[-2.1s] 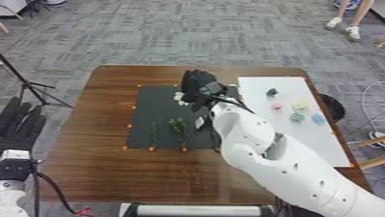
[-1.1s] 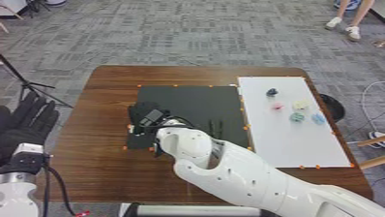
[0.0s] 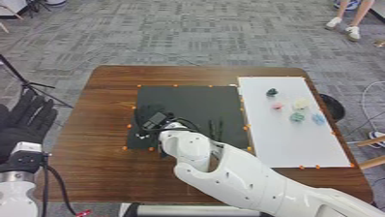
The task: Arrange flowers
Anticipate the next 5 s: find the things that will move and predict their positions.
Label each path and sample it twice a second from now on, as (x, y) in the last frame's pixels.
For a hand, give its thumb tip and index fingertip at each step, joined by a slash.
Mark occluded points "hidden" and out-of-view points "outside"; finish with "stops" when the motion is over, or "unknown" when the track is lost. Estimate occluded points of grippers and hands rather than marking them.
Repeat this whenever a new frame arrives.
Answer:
mint green flower head: (297, 118) (297, 118) (297, 118) (297, 118) (297, 118) hidden (297, 118) (297, 118) (297, 118) (292, 115) (284, 111)
left robot hand: (1, 105)/(30, 91) (1, 105)/(30, 90) (1, 104)/(30, 89) (2, 104)/(31, 89) (0, 104)/(27, 86) (5, 95)/(33, 79) (8, 89)/(36, 72) (4, 91)/(33, 74) (4, 92)/(33, 74) (3, 95)/(32, 77) (1, 98)/(30, 81)
right robot hand: (144, 135)/(139, 130) (141, 134)/(137, 125) (138, 134)/(135, 121) (136, 125)/(135, 110) (187, 84)/(186, 71) (266, 86)/(267, 76) (296, 116)/(294, 110) (302, 122)/(298, 115) (299, 126)/(295, 119) (294, 123)/(290, 117) (288, 118)/(284, 111)

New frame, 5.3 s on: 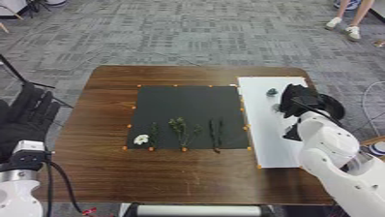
mint green flower head: (279, 108) (226, 94) (181, 86) (168, 95) (155, 104) (150, 109) (152, 111) (155, 116) (155, 116) hidden (156, 116)
left robot hand: (0, 100)/(29, 83) (3, 100)/(32, 84) (6, 101)/(35, 85) (3, 103)/(34, 88) (1, 105)/(33, 90) (0, 102)/(32, 87) (0, 98)/(32, 82) (0, 96)/(33, 81) (0, 96)/(32, 82) (2, 93)/(33, 79) (11, 78)/(44, 66)
right robot hand: (285, 115)/(280, 108) (233, 100)/(228, 94) (190, 91)/(184, 85) (175, 99)/(170, 93) (160, 107)/(156, 101) (155, 111)/(150, 105) (157, 113)/(152, 108) (158, 119)/(153, 113) (158, 119)/(153, 112) (156, 112)/(153, 100) (176, 90)/(177, 77)

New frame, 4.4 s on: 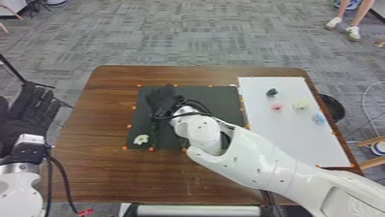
light blue flower head: (318, 119) (318, 119) (318, 119) (318, 119) (318, 119) hidden hidden hidden (305, 112) (253, 103) (200, 100)
left robot hand: (0, 97)/(31, 83) (10, 78)/(44, 66) (13, 78)/(45, 65) (15, 78)/(47, 64) (15, 77)/(47, 63) (12, 78)/(44, 64) (10, 80)/(42, 65) (8, 81)/(40, 66) (6, 84)/(35, 68) (6, 85)/(36, 69) (8, 85)/(38, 70)
right robot hand: (154, 118)/(149, 107) (165, 88)/(167, 74) (219, 98)/(216, 87) (272, 108)/(265, 100) (317, 118)/(306, 112) (317, 123)/(309, 119) (312, 127)/(307, 121) (313, 129)/(311, 123) (307, 123)/(305, 115) (260, 114)/(255, 105) (211, 106)/(204, 99)

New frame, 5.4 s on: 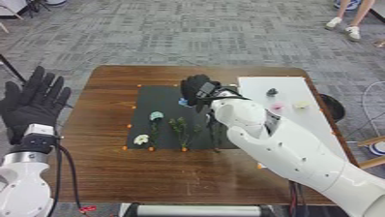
light blue flower head: (185, 102) (182, 108) (178, 114) (173, 117) (172, 118) (171, 117) hidden hidden hidden hidden (173, 115)
left robot hand: (10, 82)/(40, 67) (10, 82)/(40, 67) (10, 82)/(40, 67) (9, 83)/(39, 69) (9, 84)/(39, 70) (10, 84)/(40, 69) (10, 85)/(40, 70) (10, 85)/(40, 71) (8, 84)/(38, 70) (4, 88)/(35, 73) (0, 88)/(26, 72)
right robot hand: (194, 107)/(188, 101) (189, 112)/(182, 106) (183, 117)/(177, 111) (180, 121)/(172, 112) (180, 120)/(171, 107) (171, 122)/(165, 113) (166, 124)/(160, 114) (170, 123)/(163, 113) (171, 121)/(164, 111) (169, 119)/(162, 105) (196, 92)/(196, 81)

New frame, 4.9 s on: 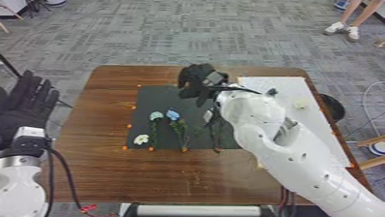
pink flower head: hidden hidden (277, 107) (277, 107) hidden (281, 110) (276, 106) (245, 94) (209, 99) (196, 110) (194, 117)
left robot hand: (0, 87)/(28, 71) (0, 92)/(17, 74) (0, 92)/(17, 74) (0, 90)/(19, 72) (0, 89)/(20, 71) (0, 89)/(20, 71) (0, 89)/(20, 71) (0, 89)/(25, 71) (0, 88)/(29, 71) stops
right robot hand: (180, 95)/(180, 84) (259, 81)/(261, 69) (292, 98)/(288, 92) (284, 109)/(279, 104) (281, 114)/(276, 109) (282, 115)/(278, 110) (277, 112)/(273, 105) (249, 99)/(244, 92) (215, 104)/(208, 97) (201, 113)/(195, 107) (199, 119)/(193, 113)

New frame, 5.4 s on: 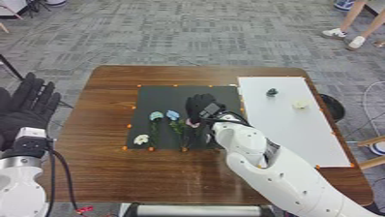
left robot hand: (1, 89)/(31, 73) (1, 90)/(31, 74) (1, 90)/(30, 75) (1, 90)/(30, 75) (0, 91)/(28, 75) (0, 91)/(27, 75) (0, 93)/(21, 76) (0, 95)/(15, 77) (0, 96)/(12, 77) (0, 93)/(14, 75) (0, 91)/(16, 72)
right robot hand: (198, 123)/(192, 118) (199, 122)/(193, 117) (197, 120)/(191, 113) (197, 124)/(191, 115) (195, 121)/(190, 111) (194, 119)/(189, 107) (228, 96)/(229, 81) (269, 83)/(273, 69) (293, 94)/(293, 86) (297, 104)/(295, 97) (301, 113)/(296, 108)

